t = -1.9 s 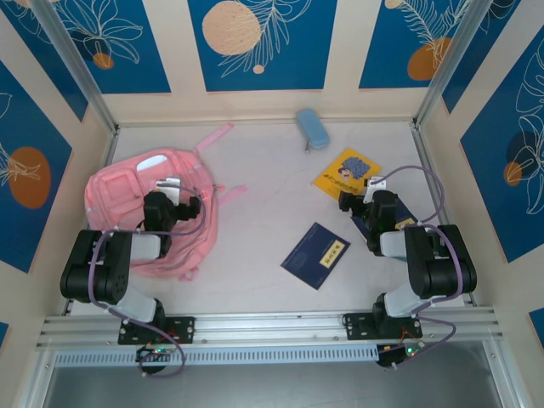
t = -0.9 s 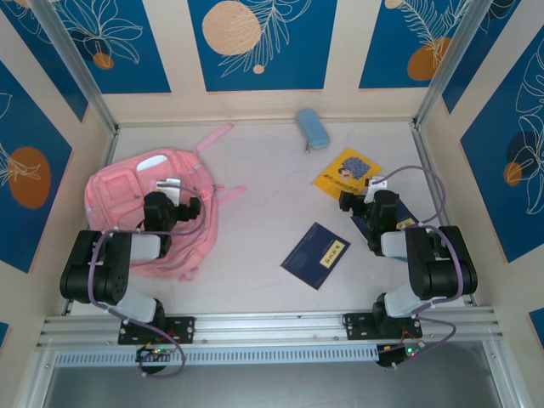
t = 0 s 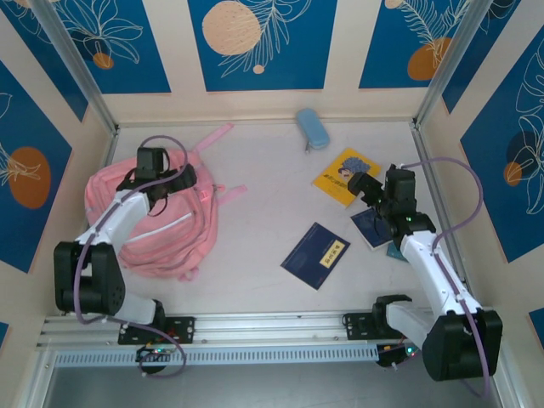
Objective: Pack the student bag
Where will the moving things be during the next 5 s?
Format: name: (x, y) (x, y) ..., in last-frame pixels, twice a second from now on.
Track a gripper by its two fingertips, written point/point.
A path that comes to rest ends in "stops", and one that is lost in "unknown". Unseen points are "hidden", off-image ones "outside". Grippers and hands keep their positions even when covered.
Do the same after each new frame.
pink backpack: (152, 212) (167, 209) (203, 202) (230, 202) (230, 202) (230, 202) (228, 203) (226, 202) (224, 201) (221, 199) (219, 196)
robot's left gripper: (161, 184)/(188, 175) (172, 211)/(193, 202) (234, 200)/(252, 202) (236, 201)/(258, 206) (248, 210)/(262, 213) (250, 204)/(262, 207) (256, 204)/(256, 204) (238, 191)/(238, 191) (228, 182)/(228, 182) (226, 180)/(226, 180) (220, 174)/(220, 174)
robot's right gripper: (357, 180)/(381, 196) (327, 198)/(352, 211) (318, 200)/(343, 213) (307, 206)/(331, 217) (301, 207)/(323, 219) (301, 208)/(322, 219) (299, 209)/(319, 220) (283, 209)/(299, 210) (276, 202)/(282, 201) (270, 202)/(279, 198) (262, 202)/(271, 195)

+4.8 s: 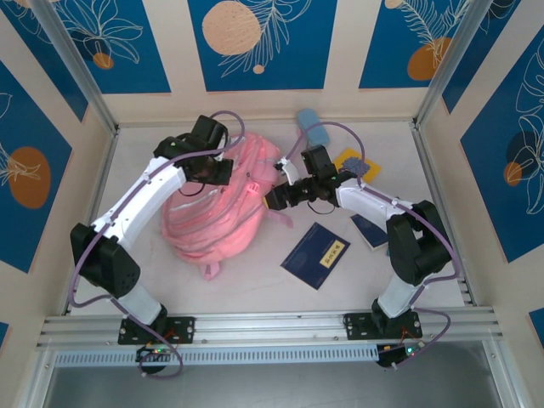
pink backpack: (219, 196) (218, 196) (218, 196) (213, 200) (220, 200) (232, 194) stops
robot's left gripper: (222, 176)/(222, 176) (220, 174)/(220, 174) (221, 174)/(221, 174) (223, 176)/(223, 176) (228, 180)/(238, 179) (228, 191)/(246, 200) (240, 202)/(250, 209) (249, 199)/(249, 199) (251, 194)/(251, 194) (247, 193)/(247, 193) (246, 194)/(246, 194)
robot's right gripper: (264, 202)/(273, 197) (263, 200)/(268, 196) (267, 199)/(267, 199) (262, 214)/(263, 214) (260, 230)/(261, 230) (280, 209)/(280, 209) (280, 209)/(281, 209) (274, 221)/(275, 221) (265, 229)/(270, 228) (280, 200)/(290, 208) (263, 206)/(269, 211)

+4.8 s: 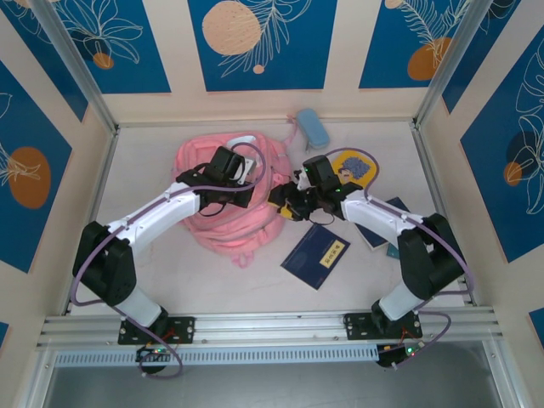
pink backpack: (232, 191) (225, 191) (217, 188) (210, 186) (206, 185) (207, 185) (208, 185) (219, 186) (228, 187) (235, 190) (235, 190)
robot's left gripper: (248, 193)/(248, 193) (221, 192)/(237, 194) (208, 226)/(222, 224) (214, 224)/(222, 222) (217, 222)/(221, 220) (217, 221)/(217, 221) (207, 232)/(207, 232) (195, 236)/(195, 236) (216, 233)/(216, 233) (241, 240)/(241, 240) (244, 241)/(244, 241)
robot's right gripper: (268, 202)/(278, 210) (251, 205)/(252, 206) (225, 197)/(226, 197) (221, 194)/(222, 195) (220, 193)/(220, 194) (220, 194)/(220, 194) (233, 208)/(233, 208) (256, 209)/(257, 209) (272, 194)/(283, 202) (264, 212)/(276, 223) (259, 224)/(269, 235)

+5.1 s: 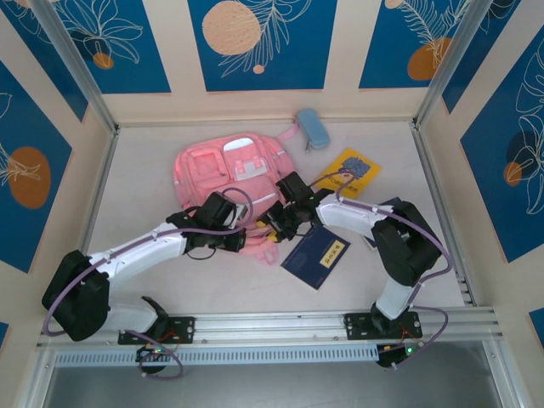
pink backpack: (235, 190) (235, 190) (238, 189) (240, 186) (243, 186) (246, 186) (248, 187) (248, 186) (242, 184) (231, 183) (228, 183)
robot's left gripper: (243, 241)/(243, 241) (223, 245)/(223, 245) (200, 234)/(200, 234) (194, 223)/(194, 223) (206, 218)/(206, 218) (221, 226)/(221, 226) (218, 228)/(218, 228) (206, 222)/(206, 222) (193, 207)/(193, 207) (154, 206)/(171, 200) (172, 201)/(193, 193)
robot's right gripper: (260, 226)/(268, 236) (266, 231)/(268, 233) (270, 228)/(272, 230) (272, 225)/(274, 227) (274, 210)/(285, 221) (266, 208)/(275, 219) (267, 210)/(269, 212) (269, 204)/(270, 204) (257, 200)/(258, 201) (227, 201)/(241, 209) (291, 212)/(309, 218)

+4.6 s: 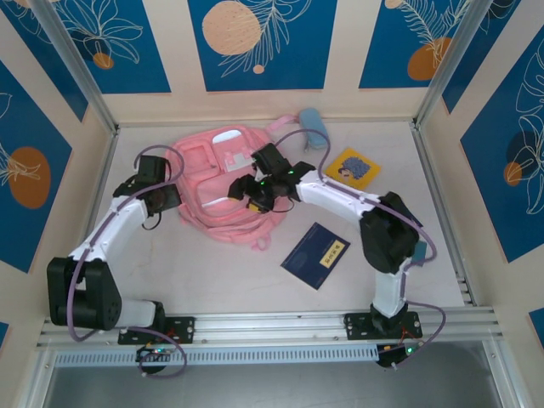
navy notebook with yellow label: (315, 256) (315, 256) (315, 256) (315, 255) (315, 254) (315, 254) (315, 254) (314, 254) (313, 254) (313, 253) (319, 245)
robot's left gripper: (152, 204)/(172, 198) (176, 202)/(198, 194) (180, 205)/(207, 195) (183, 207)/(210, 198) (213, 213)/(240, 209) (272, 236)/(295, 238) (288, 248)/(301, 248) (292, 250)/(301, 250) (292, 250)/(301, 251) (292, 250)/(300, 252) (283, 243)/(298, 245)
robot's right gripper: (232, 197)/(247, 205) (299, 224)/(317, 230) (296, 242)/(315, 246) (296, 251)/(309, 249) (308, 238)/(326, 240) (334, 255)/(345, 259) (334, 256)/(340, 259) (329, 256)/(337, 260) (326, 258)/(336, 263) (327, 254)/(330, 256) (328, 241)/(328, 242)

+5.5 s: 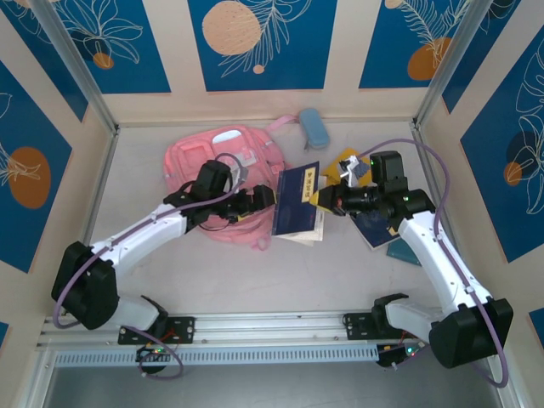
navy notebook with yellow label: (298, 201) (276, 197) (271, 193) (248, 168) (239, 156) (239, 159) (254, 167) (300, 175) (308, 180) (316, 186) (320, 189)
robot's left gripper: (254, 212)/(276, 202) (267, 200)/(275, 190) (262, 191)/(263, 190) (241, 169)/(242, 168) (231, 157)/(232, 155) (231, 159)/(231, 157) (221, 184)/(232, 169) (212, 203)/(239, 202) (228, 202)/(246, 211) (237, 201)/(248, 210) (242, 197)/(242, 198)
robot's right gripper: (312, 201)/(312, 201) (294, 195)/(294, 196) (299, 187)/(307, 195) (283, 181)/(291, 202) (256, 170)/(258, 194) (252, 167)/(251, 179) (268, 173)/(268, 175) (314, 186)/(316, 188) (328, 192)/(329, 194) (328, 195)/(329, 197) (329, 198)/(330, 200)

